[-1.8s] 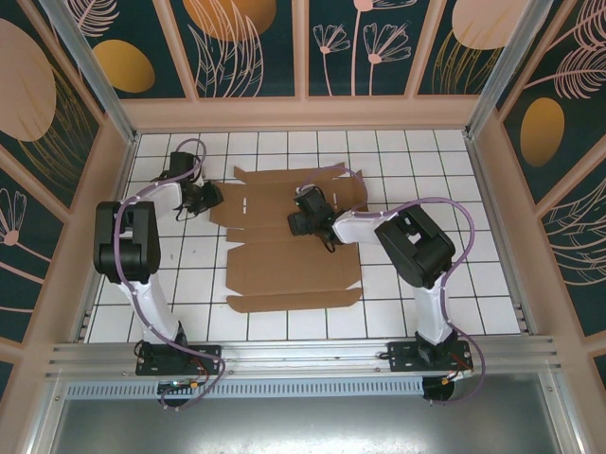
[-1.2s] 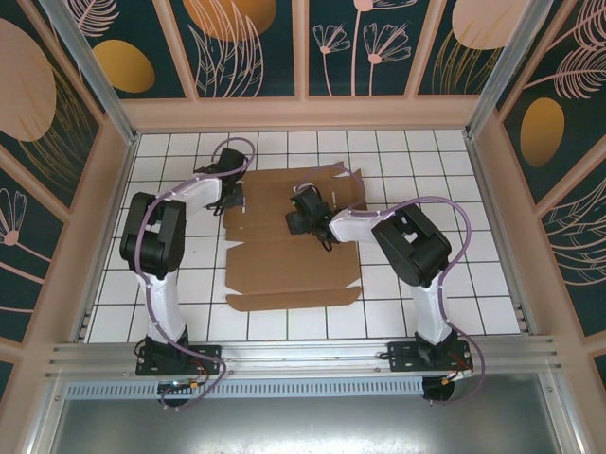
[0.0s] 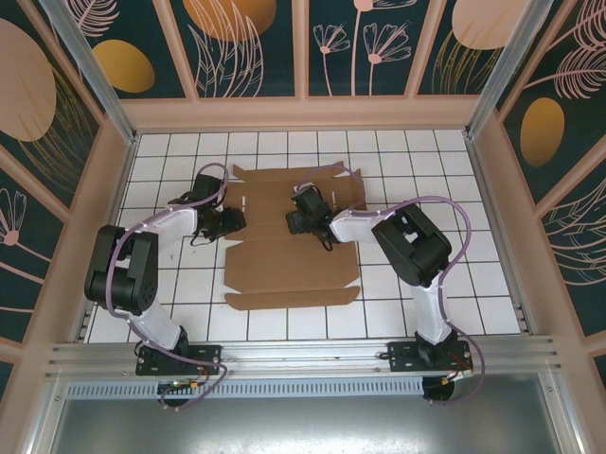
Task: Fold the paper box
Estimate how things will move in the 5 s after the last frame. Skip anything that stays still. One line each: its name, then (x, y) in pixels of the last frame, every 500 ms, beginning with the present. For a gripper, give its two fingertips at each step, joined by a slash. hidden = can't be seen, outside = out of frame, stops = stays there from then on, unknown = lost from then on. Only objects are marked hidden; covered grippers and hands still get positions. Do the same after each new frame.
brown cardboard box blank: (290, 235) (290, 235) (289, 236) (288, 241) (287, 245) (287, 245) (283, 228) (282, 227) (282, 226) (283, 224) (286, 220)
robot's left gripper: (225, 230)/(240, 224) (225, 233)/(239, 226) (242, 224)/(254, 217) (249, 224)/(261, 218) (269, 204)/(269, 204) (268, 234)/(269, 234) (272, 211)/(272, 211) (273, 207)/(273, 207) (265, 214)/(265, 214) stops
robot's right gripper: (295, 221)/(316, 214) (295, 221)/(316, 215) (295, 221)/(316, 215) (296, 221)/(317, 215) (301, 227)/(322, 222) (311, 212)/(324, 210) (319, 227)/(332, 225) (309, 239)/(326, 238) (333, 186)/(354, 189) (336, 195)/(351, 201) (331, 207)/(337, 211)

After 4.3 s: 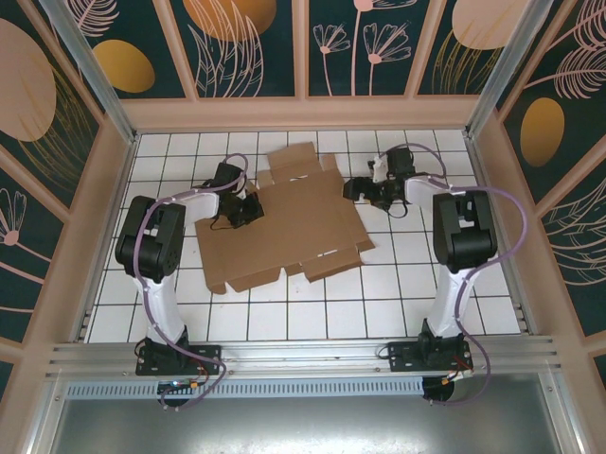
brown cardboard box blank: (282, 225) (285, 222) (288, 218) (293, 212) (293, 212) (289, 218) stops
robot's left gripper: (261, 216)/(261, 216) (264, 214)/(264, 214) (266, 214)/(266, 214) (273, 221)/(274, 221) (249, 224)/(249, 224) (231, 192)/(231, 190) (253, 169)/(255, 161) (261, 166)/(264, 157) (269, 163)/(269, 161) stops
robot's right gripper: (344, 194)/(364, 200) (328, 201)/(338, 208) (333, 203)/(339, 204) (326, 184)/(333, 180) (316, 173)/(320, 166) (311, 179)/(313, 173) (308, 180)/(310, 174) (306, 180)/(309, 174) (302, 188)/(308, 176) (298, 171)/(319, 155) (309, 187)/(329, 180)

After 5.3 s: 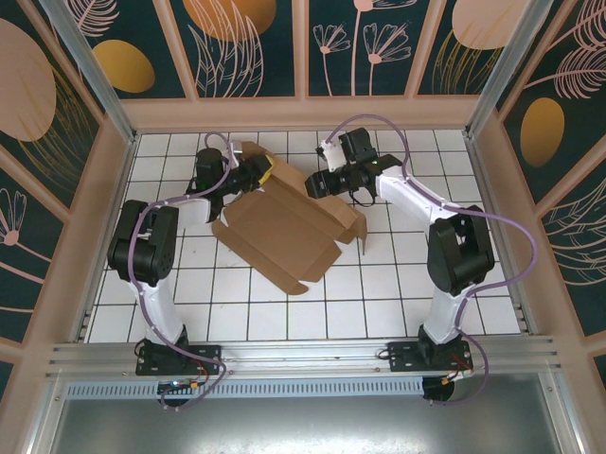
brown cardboard box blank: (286, 219) (286, 219) (277, 222) (269, 226) (268, 232) (267, 233) (268, 231) stops
robot's left gripper: (271, 168)/(274, 162) (280, 175)/(283, 169) (280, 172)/(281, 172) (253, 172)/(253, 172) (248, 183)/(248, 183) (246, 182)/(246, 182) (245, 187)/(245, 187) (245, 183)/(246, 183) stops
robot's right gripper: (308, 189)/(324, 183) (306, 190)/(321, 185) (306, 189)/(324, 183) (311, 173)/(331, 166) (320, 201)/(331, 197) (311, 265)/(311, 265) (322, 262)/(323, 262) (314, 194)/(334, 194) (310, 182)/(331, 188) (295, 178)/(311, 185) (308, 177)/(322, 184)

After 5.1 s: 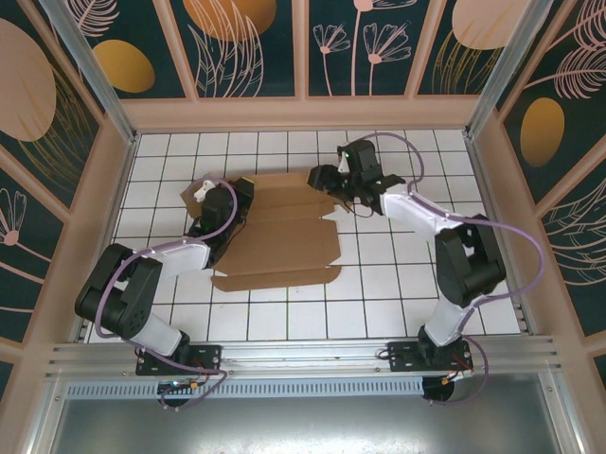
robot's left gripper: (248, 182)/(248, 182) (250, 177)/(250, 177) (250, 176)/(250, 176) (251, 175)/(251, 175) (250, 176)/(250, 175) (250, 177)/(250, 177) (254, 167)/(254, 167) (255, 166)/(255, 166) (255, 167)/(255, 167) (256, 166)/(256, 166) (261, 157)/(261, 156)
robot's right gripper: (311, 179)/(325, 185) (333, 206)/(333, 206) (341, 201)/(341, 201) (338, 207)/(338, 207) (317, 207)/(317, 207) (322, 196)/(325, 196) (379, 180)/(386, 180) (342, 188)/(349, 185) (326, 198)/(335, 192) (323, 202)/(335, 193) (322, 191)/(334, 181)

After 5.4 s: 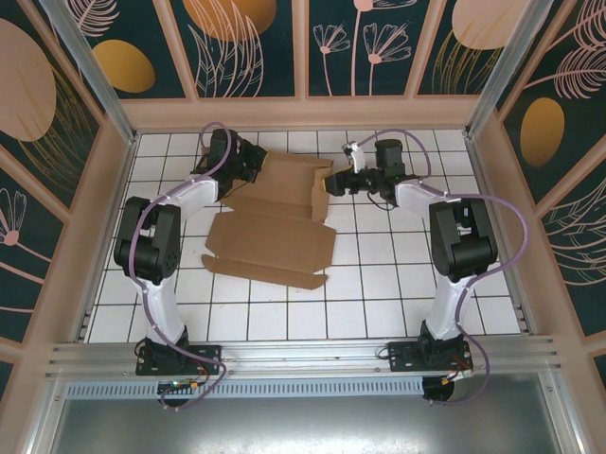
robot's left gripper: (265, 155)/(265, 155) (267, 157)/(268, 157) (263, 163)/(263, 162) (260, 168)/(260, 168) (259, 170)/(259, 170) (259, 170)/(259, 170) (258, 170)/(258, 170) (255, 172)/(255, 171) (253, 173)/(253, 173) stops
robot's right gripper: (322, 182)/(335, 176) (322, 184)/(336, 179) (326, 196)/(344, 190) (327, 206)/(346, 198) (324, 207)/(346, 198) (315, 204)/(337, 196) (324, 190)/(337, 187) (326, 186)/(329, 186) (320, 185)/(336, 184) (315, 199)/(337, 192) (320, 192)/(324, 191)

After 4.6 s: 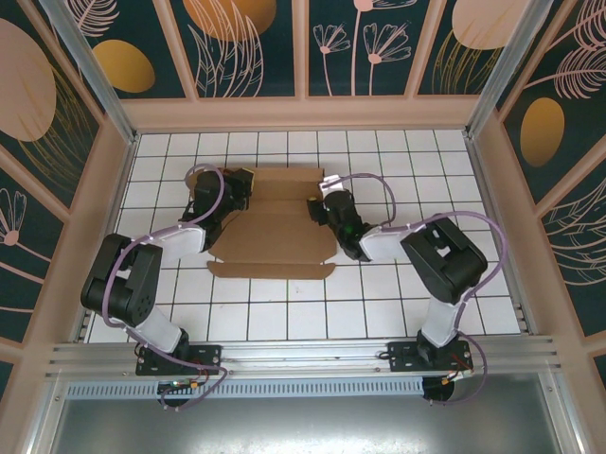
brown cardboard box blank: (268, 220) (268, 220) (280, 222) (294, 225) (297, 228) (298, 232) (298, 234) (300, 232) (303, 229) stops
robot's left gripper: (252, 175)/(252, 174) (250, 174)/(250, 174) (247, 175)/(247, 174) (238, 177)/(245, 168) (231, 178)/(248, 170) (246, 186)/(258, 179) (253, 189)/(258, 183) (256, 185)/(257, 183) (241, 192)/(241, 191) (250, 212)/(251, 212) (239, 203)/(239, 203)
robot's right gripper: (315, 198)/(335, 192) (321, 190)/(323, 189) (319, 187)/(321, 187) (348, 193)/(349, 192) (347, 195)/(349, 195) (348, 198)/(349, 197) (346, 198)/(348, 198) (347, 199)/(349, 199) (359, 197)/(361, 197) stops

